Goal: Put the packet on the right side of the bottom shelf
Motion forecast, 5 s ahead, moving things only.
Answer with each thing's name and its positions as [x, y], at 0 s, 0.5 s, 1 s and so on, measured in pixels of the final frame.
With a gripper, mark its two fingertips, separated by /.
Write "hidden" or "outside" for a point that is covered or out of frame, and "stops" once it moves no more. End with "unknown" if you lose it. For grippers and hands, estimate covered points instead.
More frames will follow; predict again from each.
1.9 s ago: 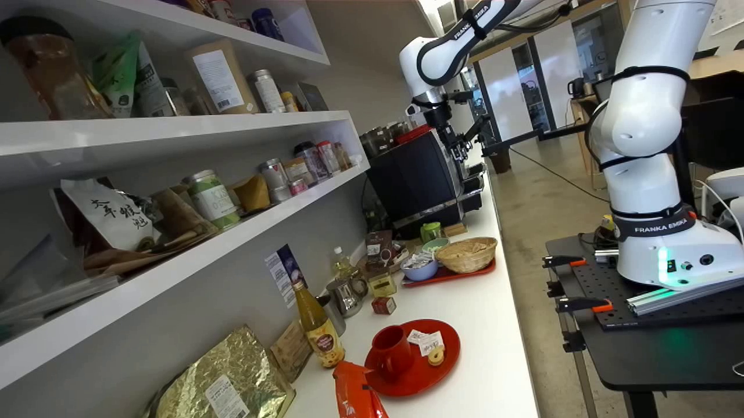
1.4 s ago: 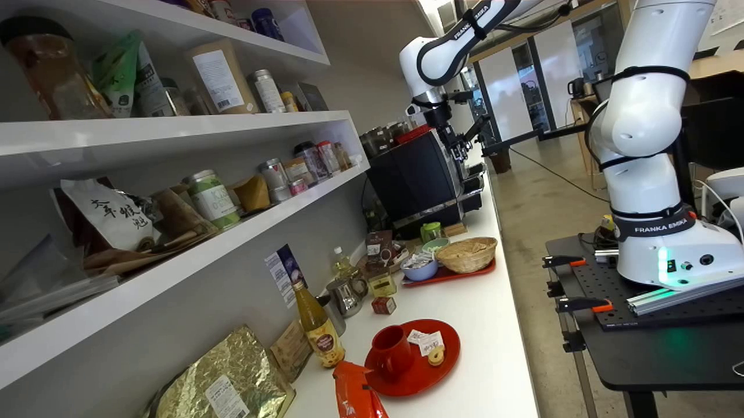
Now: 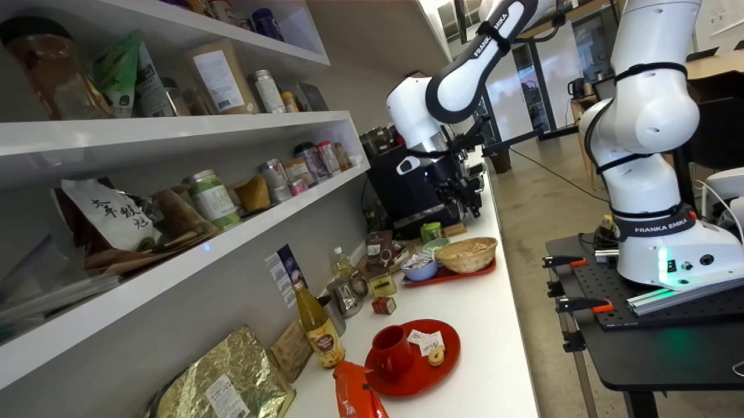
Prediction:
red-orange packet: [359, 401] [359, 401] [359, 401] [359, 401] [359, 401] [359, 401] [359, 401] [342, 403] [352, 392] [363, 380] [378, 330]
gripper: [456, 217]/[475, 220] [463, 286]/[490, 299] [441, 349]/[462, 379] [401, 384]/outside [379, 387]/outside [383, 389]/outside [385, 404]/outside outside outside [368, 404]/[368, 406] [394, 331]/[394, 332]

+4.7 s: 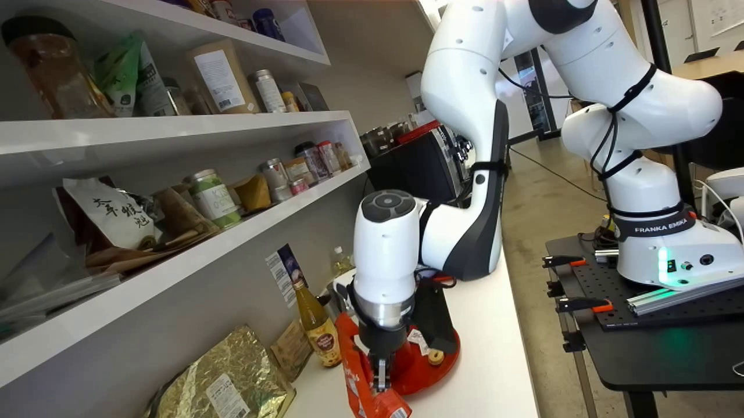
red-orange packet: [367, 376] [382, 305] [394, 231] [409, 189] [398, 159] [371, 148] [353, 143] [340, 143] [335, 148] stops
gripper: [377, 389]/[377, 390] [396, 300]/[396, 301] [400, 231]/[400, 231] [418, 189]/[418, 189] [409, 151]/[409, 152] [373, 153]/[373, 153] [356, 146]/[356, 146] [343, 142]/[343, 142] [335, 150]/[335, 150] [334, 153]/[334, 155] [342, 149]/[342, 157]

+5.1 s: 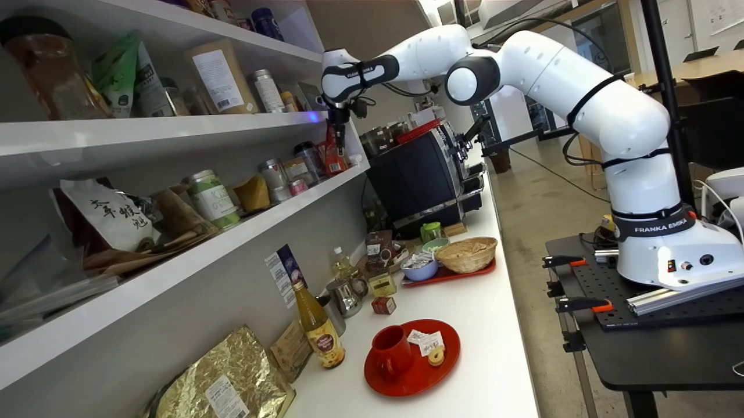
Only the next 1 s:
gripper: [343, 147]/[342, 155] [349, 132]/[348, 141] [372, 127]/[372, 133]

